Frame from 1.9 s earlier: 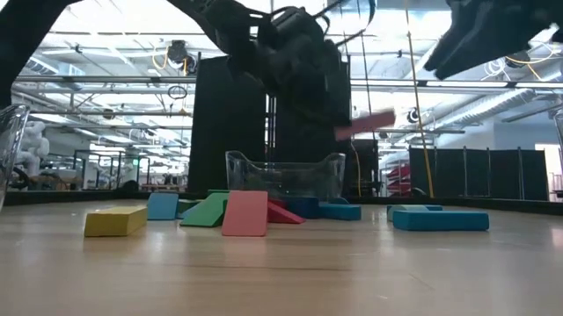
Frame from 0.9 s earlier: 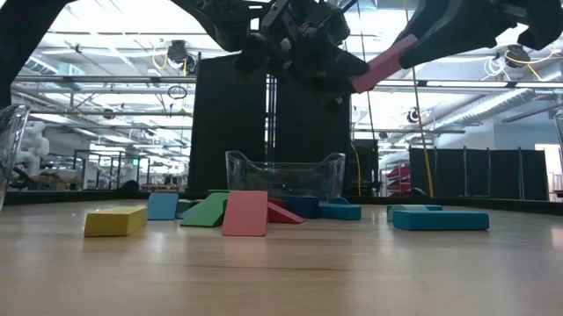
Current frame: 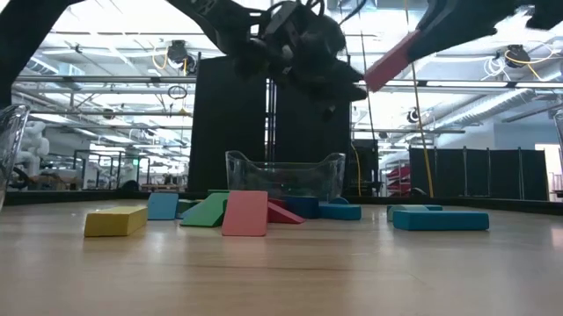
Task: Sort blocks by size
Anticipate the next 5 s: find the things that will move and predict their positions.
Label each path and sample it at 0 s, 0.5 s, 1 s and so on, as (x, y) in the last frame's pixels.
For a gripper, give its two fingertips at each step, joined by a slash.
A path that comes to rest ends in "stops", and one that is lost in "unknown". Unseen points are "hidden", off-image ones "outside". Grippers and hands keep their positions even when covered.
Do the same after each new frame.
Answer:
long pink block: (394, 60) (442, 49) (541, 49) hidden hidden hidden hidden hidden hidden hidden hidden
robot's left gripper: (365, 84)/(360, 67) (345, 96)/(345, 91) (343, 99)/(340, 94) (327, 129)/(323, 125) (322, 136)/(318, 132) (323, 135)/(319, 131) (320, 140)/(319, 138) (319, 141)/(318, 141) stops
robot's right gripper: (407, 55)/(404, 53) (459, 41)/(454, 43) outside/(555, 43) outside outside outside outside outside outside outside outside

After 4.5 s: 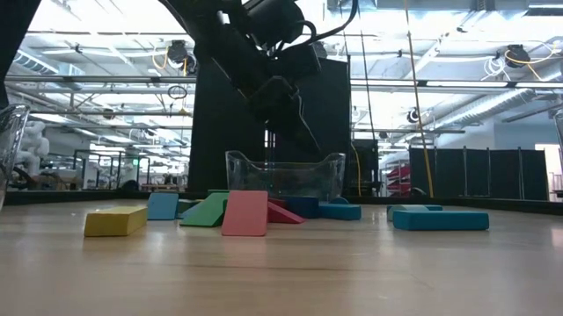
long blue block: (337, 212) (337, 212) (337, 212) (337, 212) (337, 212) (343, 211) (353, 211) (354, 211) (362, 212) stops
small navy block: (301, 207) (301, 207) (301, 207) (301, 207) (302, 207) (307, 208) (312, 211) (308, 211) stops
robot's left gripper: (318, 141)/(318, 142) (316, 142)/(315, 144) (319, 139)/(315, 144) (318, 179)/(316, 185) (316, 184)/(311, 188) (324, 195)/(320, 201) (329, 195)/(327, 198) (328, 189)/(327, 194) (343, 181)/(342, 185) (330, 184)/(330, 186) (335, 197)/(333, 200)
robot's right gripper: outside outside outside (547, 25)/(537, 31) (545, 26)/(535, 32) (547, 24)/(536, 30) (547, 24)/(537, 30) (553, 25)/(542, 32) stops

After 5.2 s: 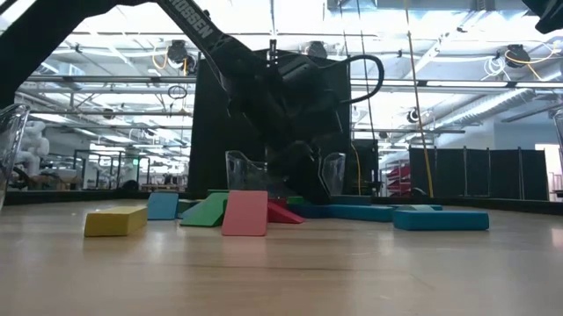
long dark teal block: (347, 201) (347, 201) (354, 181) (362, 162) (379, 140) (396, 119) (406, 104) (407, 100) (418, 99) (469, 86) (521, 73)
robot's left gripper: (333, 201)/(332, 204) (332, 203)/(332, 203) (329, 192)/(329, 192) (350, 157)/(351, 157) (376, 123)/(377, 122) (390, 106)/(391, 105) (396, 99)/(397, 97) (395, 100)/(396, 98) (384, 116)/(386, 112) (354, 126)/(352, 122) (349, 130)/(347, 127)
robot's right gripper: (553, 23)/(542, 30) (530, 17)/(521, 23) (479, 52)/(476, 54) (449, 83)/(446, 87) (434, 86)/(426, 91) (413, 98)/(408, 100) (415, 100)/(410, 102) (414, 101)/(412, 102) (418, 103)/(416, 103) (436, 80)/(434, 80) (521, 55)/(516, 56)

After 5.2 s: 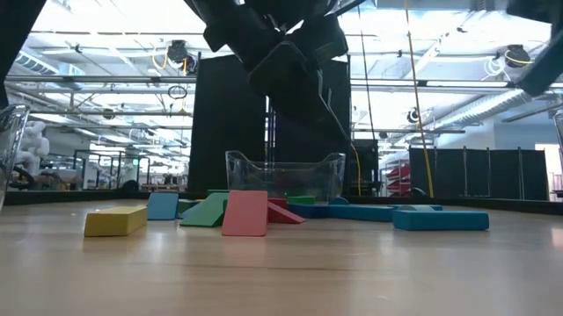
long blue block: (362, 212) (362, 212) (362, 212) (362, 212) (362, 212) (362, 212) (363, 212) (364, 212) (366, 212) (361, 193) (360, 151)
robot's left gripper: (348, 131)/(345, 128) (343, 135)/(342, 135) (341, 135)/(342, 137) (347, 130)/(349, 131) (344, 133)/(345, 134) (338, 154)/(333, 158) (333, 175)/(327, 182) (345, 201)/(339, 209) (340, 206)/(336, 210) (333, 188)/(332, 191) (337, 134)/(338, 140)
robot's right gripper: outside/(561, 57) outside outside outside outside outside outside/(541, 34) (559, 17)/(535, 32) (546, 17)/(525, 31) (497, 73)/(486, 78) (438, 48)/(439, 55)

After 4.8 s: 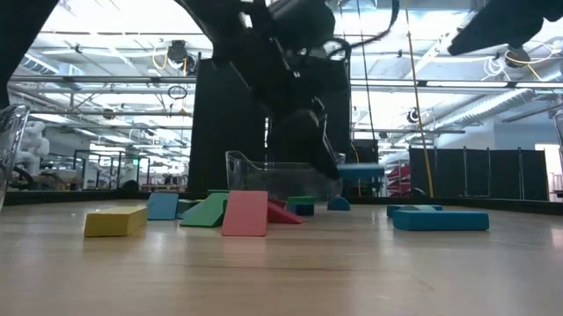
long blue block: (357, 171) (363, 128) (370, 95) (378, 81) (380, 78) (395, 80) (428, 80) (489, 70) hidden hidden hidden
robot's left gripper: (338, 157)/(338, 161) (333, 110)/(334, 118) (349, 80)/(350, 88) (358, 65)/(360, 73) (355, 68)/(357, 76) (349, 99)/(353, 110) (359, 120)/(362, 121) (366, 120)/(369, 120) (376, 121)/(379, 120) (371, 125)/(376, 121) (379, 154)/(386, 153)
robot's right gripper: (452, 45)/(449, 53) (426, 76)/(430, 82) (392, 80)/(395, 92) (389, 72)/(389, 90) (390, 76)/(390, 82) (408, 71)/(408, 77) (441, 86)/(440, 90) (498, 61)/(494, 67) outside outside outside

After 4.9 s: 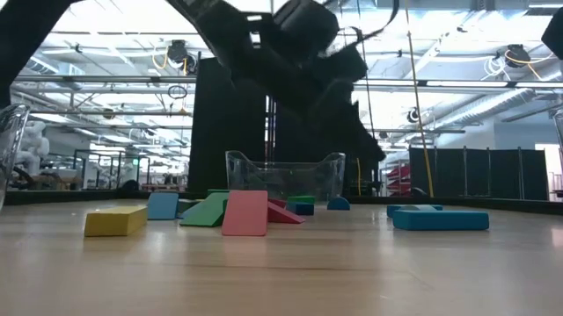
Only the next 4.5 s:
long blue block: (414, 212) (414, 212) (414, 212) (414, 212) (414, 212) (414, 212) (414, 212) (414, 212) (416, 211) (407, 199)
robot's left gripper: (378, 147)/(385, 145) (384, 151)/(392, 150) (390, 178)/(412, 172) (391, 181)/(418, 178) (387, 178)/(417, 174) (384, 201)/(415, 202) (383, 200)/(410, 202) (394, 200)/(410, 202) (397, 201)/(405, 202) (385, 187)/(393, 188)
robot's right gripper: outside outside outside outside outside outside outside outside outside (548, 64)/(526, 83)

